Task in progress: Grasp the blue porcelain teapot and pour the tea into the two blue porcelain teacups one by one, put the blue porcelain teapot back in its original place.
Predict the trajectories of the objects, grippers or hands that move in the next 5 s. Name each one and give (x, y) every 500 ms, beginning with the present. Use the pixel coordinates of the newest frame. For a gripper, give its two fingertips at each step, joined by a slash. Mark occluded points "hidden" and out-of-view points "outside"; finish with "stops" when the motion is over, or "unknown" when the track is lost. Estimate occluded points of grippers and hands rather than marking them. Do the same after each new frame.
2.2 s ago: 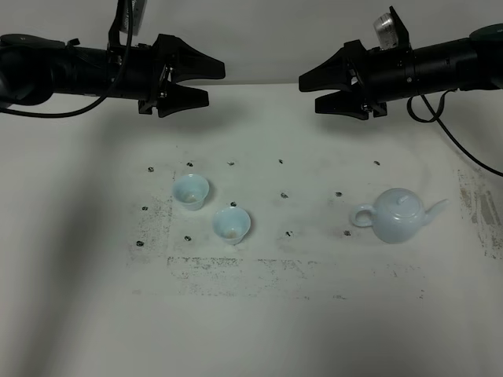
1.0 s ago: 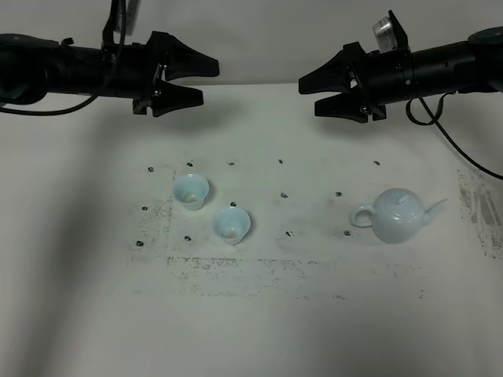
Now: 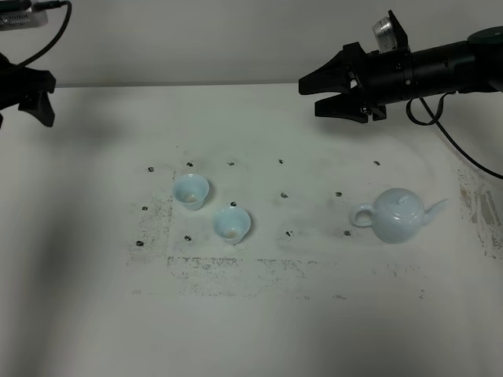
left gripper: (50, 125)/(0, 126) (26, 167)/(0, 165) (11, 203)/(0, 200) outside outside outside outside outside outside outside outside
right gripper: (299, 87)/(315, 109) (300, 90)/(316, 112) (300, 93)/(317, 114) (301, 94)/(318, 115) (305, 95)/(324, 114) (319, 100)/(348, 107) (334, 105)/(373, 101) (347, 135)/(386, 129) (340, 163)/(375, 160) (326, 187)/(357, 187) (316, 185)/(345, 185)

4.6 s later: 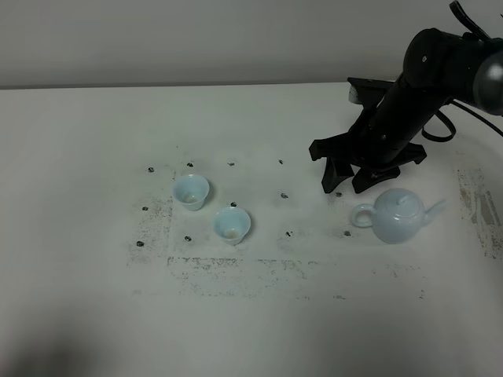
right gripper: (325, 192)/(356, 192) (315, 185)/(344, 184) (304, 178)/(331, 176) (314, 185)/(337, 184) (331, 197)/(349, 196) (342, 210)/(356, 208) (340, 224)/(355, 223) (348, 231)/(362, 229) (355, 211)/(367, 209) (333, 210)/(367, 209) (316, 213)/(357, 215)

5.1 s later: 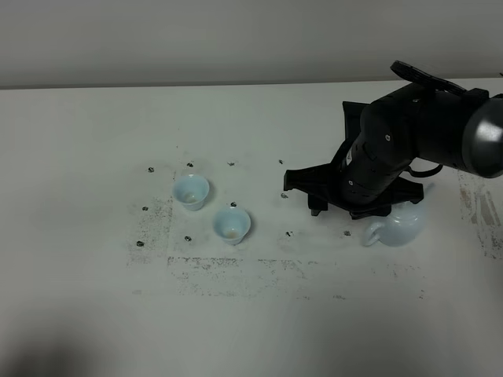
right gripper: (314, 215)/(355, 218) (320, 228)/(357, 230) (329, 240)/(365, 240) (346, 249)/(383, 248) (366, 255)/(403, 250) (377, 245)/(416, 238) (402, 233)/(444, 225) (452, 229)/(495, 221) (429, 242)/(467, 235) (410, 253)/(443, 246) (410, 255)/(440, 249)

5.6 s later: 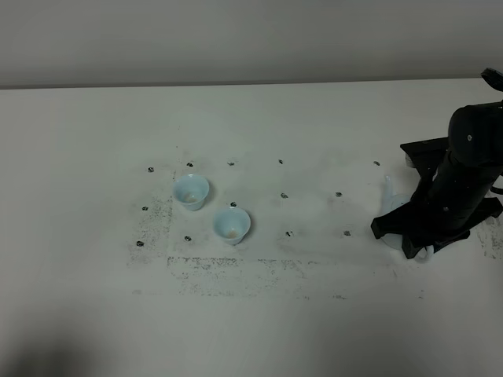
blue porcelain teapot: (405, 223) (406, 220) (406, 216) (404, 208) (382, 187) (337, 155) (281, 143) (254, 147) (239, 153) (234, 156) (236, 158)
right gripper: (409, 258)/(435, 251) (416, 257)/(431, 252) (418, 247)/(433, 242) (415, 240)/(429, 238) (396, 217)/(408, 215) (360, 177)/(368, 174) (309, 157)/(315, 152) (283, 158)/(287, 152) (267, 163)/(270, 157) stops

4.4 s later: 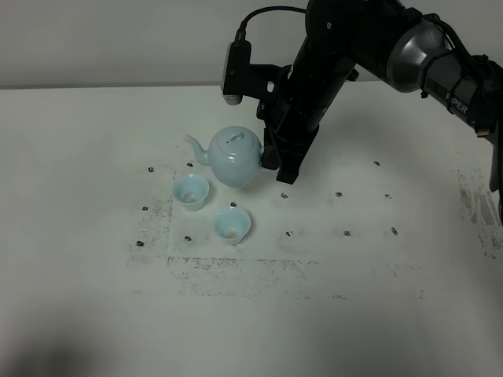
blue porcelain teapot: (234, 156) (236, 157) (238, 163) (241, 151) (240, 143) (236, 153) (228, 152) (225, 149) (224, 143) stops
right gripper: (263, 166)/(266, 160) (265, 166)/(268, 160) (267, 167)/(270, 160) (271, 154)/(272, 148) (268, 143)/(270, 137) (262, 146)/(263, 141) (250, 141)/(251, 135) (244, 136)/(246, 131) (242, 129)/(244, 123) (242, 123)/(243, 118) (242, 123)/(243, 117)

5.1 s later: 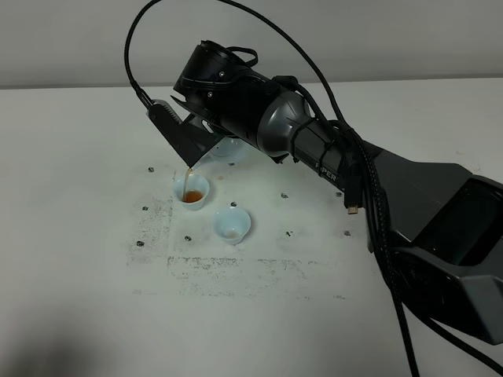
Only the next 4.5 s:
blue porcelain teapot: (225, 140) (228, 133) (222, 134) (223, 131) (222, 132) (223, 136) (224, 146) (231, 152) (231, 135) (244, 145)
right gripper: (240, 123)/(242, 117) (242, 115)/(244, 110) (236, 117)/(237, 111) (235, 114)/(237, 108) (234, 114)/(236, 108) (236, 119)/(238, 114) (242, 131)/(243, 126) (256, 145)/(257, 140) (259, 139)/(261, 133) (270, 151)/(273, 145)

